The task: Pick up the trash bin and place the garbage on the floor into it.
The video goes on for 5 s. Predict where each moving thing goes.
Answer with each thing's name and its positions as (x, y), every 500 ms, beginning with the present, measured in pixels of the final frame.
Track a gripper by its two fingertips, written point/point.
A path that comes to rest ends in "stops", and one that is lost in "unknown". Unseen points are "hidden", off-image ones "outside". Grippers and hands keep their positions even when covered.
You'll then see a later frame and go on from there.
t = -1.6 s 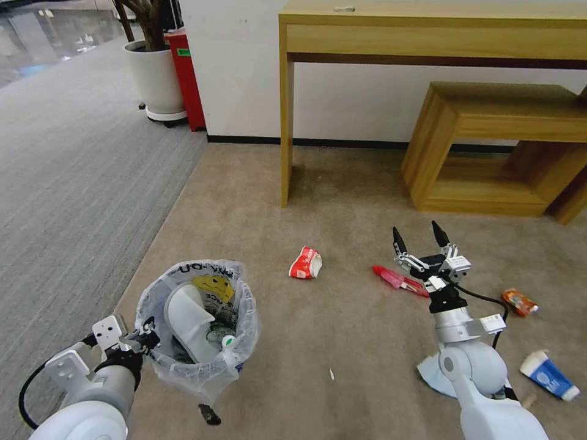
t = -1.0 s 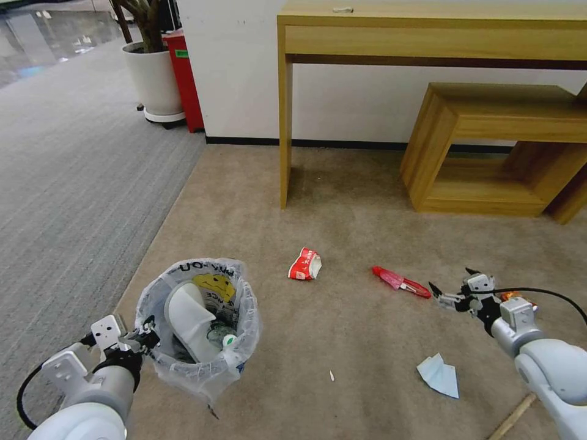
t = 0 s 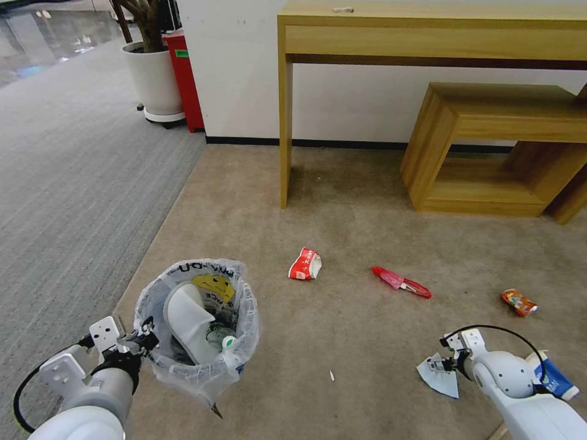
trash bin with plastic liner: (197, 327) (198, 328) (198, 330) (200, 331) (216, 336) (226, 338) (227, 335) (223, 333) (216, 332) (212, 331) (208, 329)
light blue face mask: (439, 376) (440, 377) (442, 377) (415, 345) (347, 286) (276, 277) (245, 312) (231, 334) (215, 345) (211, 344) (207, 343)
robot's left gripper: (152, 320)/(152, 320) (153, 321)/(153, 320) (153, 322)/(153, 321) (153, 321)/(154, 321) (173, 327)/(173, 327) (182, 329)/(182, 329) (184, 323)/(184, 323) (181, 323)/(181, 323) (172, 322)/(172, 322) (161, 319)/(161, 319) (159, 319)/(159, 319)
robot's right gripper: (462, 354)/(429, 361) (454, 360)/(426, 367) (444, 365)/(432, 369) (429, 352)/(429, 352) (344, 252)/(344, 252) (270, 271)/(270, 271) (245, 291)/(243, 296) (264, 280)/(256, 305) (365, 216)/(334, 233) (429, 230)/(391, 240) (422, 224)/(385, 236)

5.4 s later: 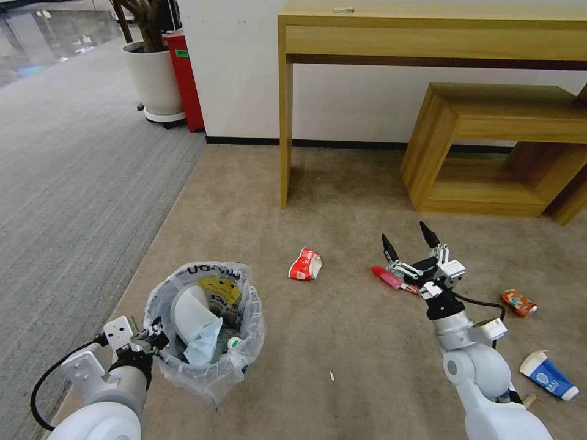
crushed red paper cup: (305, 264) (307, 287) (307, 306) (307, 312) (307, 312) (307, 312) (307, 312) (307, 312) (307, 311) (304, 310) (303, 305)
robot's right gripper: (421, 225)/(384, 238) (422, 225)/(385, 238) (419, 226)/(382, 237) (383, 250)/(351, 256) (338, 278)/(311, 282) (313, 303)/(286, 305) (308, 302)/(282, 300) (313, 299)/(286, 297) (324, 308)/(297, 306) (311, 308)/(296, 306) (313, 310)/(312, 310)

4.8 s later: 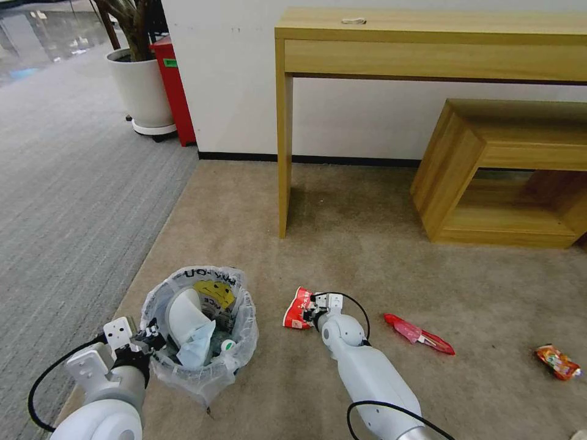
trash bin with plastic liner: (199, 332) (201, 332) (210, 332) (219, 332) (228, 333) (214, 324) (200, 315) stops
light blue face mask: (196, 346) (198, 346) (207, 347) (216, 349) (225, 350) (211, 343) (197, 335) (198, 338) (197, 338) stops
crushed red paper cup: (301, 310) (307, 297) (284, 306) (260, 315) (237, 324) (222, 317) (208, 309) (210, 311) (209, 312) (208, 313) (205, 310)
wooden stick: hidden hidden hidden hidden hidden hidden hidden hidden hidden (466, 416) (428, 386)
robot's left gripper: (155, 322)/(156, 321) (157, 322)/(158, 322) (177, 324)/(178, 323) (193, 321)/(193, 321) (185, 323)/(185, 323) (165, 317)/(165, 317) (154, 312)/(155, 312) (157, 314)/(158, 314) (157, 314)/(158, 314) (155, 316)/(155, 315) (153, 312)/(153, 312)
robot's right gripper: (312, 310)/(306, 310) (312, 294)/(312, 294) (277, 236)/(277, 236) (257, 279)/(254, 288) (295, 228)/(278, 250) (422, 195)/(383, 204) (491, 214)/(445, 216) (487, 216)/(441, 219) (485, 217)/(439, 220) (481, 215)/(436, 218) (479, 218)/(434, 221)

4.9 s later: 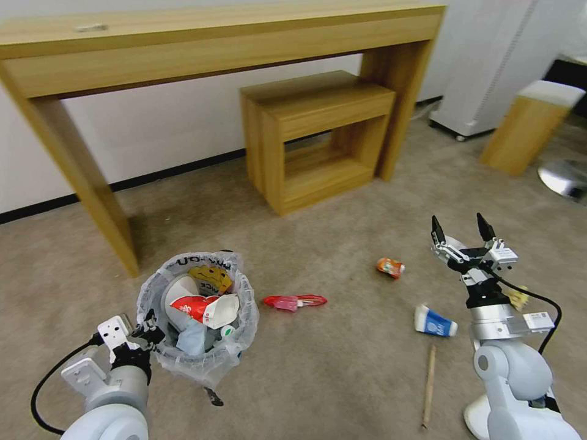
robot's right gripper: (479, 217)/(435, 220) (465, 223)/(422, 226) (451, 225)/(409, 228) (455, 280)/(413, 281) (469, 337)/(429, 338) (456, 366)/(419, 363) (446, 377)/(410, 376) (438, 383)/(413, 382) (431, 382)/(420, 383) (432, 366)/(432, 366) (441, 365)/(434, 366)

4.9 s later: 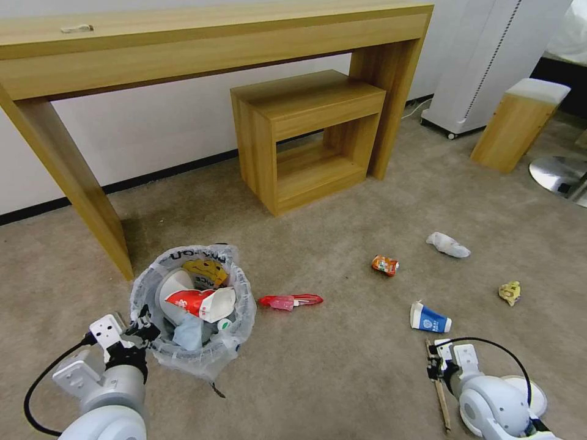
trash bin with plastic liner: (194, 310) (193, 310) (193, 310) (193, 310) (193, 310) (193, 310) (193, 310) (192, 310) (195, 310) (214, 313) (250, 321)
light blue face mask: (190, 331) (189, 330) (189, 330) (189, 330) (189, 330) (189, 330) (189, 330) (188, 330) (191, 330) (210, 334) (245, 343)
crushed red paper cup: (202, 302) (201, 302) (201, 302) (201, 302) (201, 302) (201, 302) (201, 302) (200, 302) (202, 303) (222, 307) (257, 315)
wooden stick: (438, 385) (438, 385) (439, 385) (443, 387) (448, 388) (447, 387) (447, 387) (450, 386) (431, 351) (356, 246) (304, 257)
robot's left gripper: (147, 309)/(147, 308) (147, 309)/(147, 308) (147, 308)/(148, 308) (147, 308)/(147, 308) (148, 309)/(148, 309) (147, 308)/(148, 308) (148, 308)/(148, 308) (146, 309)/(147, 309) (146, 308)/(146, 308) (170, 311)/(170, 311) (216, 319)/(216, 319)
robot's right gripper: (435, 360)/(431, 361) (465, 377)/(442, 379) (461, 375)/(429, 378) (448, 376)/(439, 377) (447, 378)/(443, 378) (446, 377)/(443, 377) (457, 376)/(436, 379) (449, 377)/(445, 378) (427, 351)/(427, 351) (358, 236)/(358, 236) (289, 262)/(289, 262)

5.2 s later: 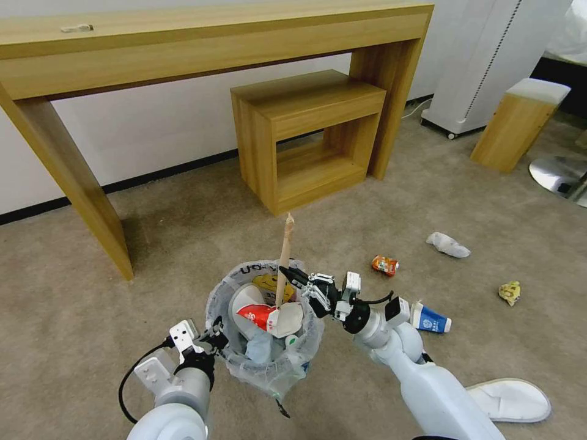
trash bin with plastic liner: (265, 324) (260, 327) (256, 328) (255, 328) (253, 327) (254, 327) (253, 326) (252, 326) stops
light blue face mask: (260, 346) (254, 348) (250, 349) (248, 349) (247, 347) (247, 347) (246, 346) stops
crushed red paper cup: (271, 318) (266, 320) (262, 321) (261, 321) (260, 320) (260, 320) (258, 318) (251, 313) stops
wooden stick: (283, 261) (310, 270) (306, 292) (313, 295) (312, 296) (308, 292) (285, 277) (261, 272) (247, 283) (238, 302) (229, 320)
robot's left gripper: (221, 320)/(221, 320) (215, 322)/(215, 322) (212, 323)/(212, 323) (210, 322)/(211, 322) (209, 321)/(210, 321) (211, 321)/(211, 321) (209, 320)/(209, 320) stops
robot's right gripper: (282, 270)/(282, 270) (297, 261)/(292, 275) (309, 253)/(297, 286) (312, 249)/(300, 281) (305, 257)/(300, 269) (299, 256)/(299, 256) (261, 235)/(261, 235) (224, 230)/(224, 230) (216, 242)/(215, 245) (211, 234)/(205, 260) (258, 161)/(238, 191)

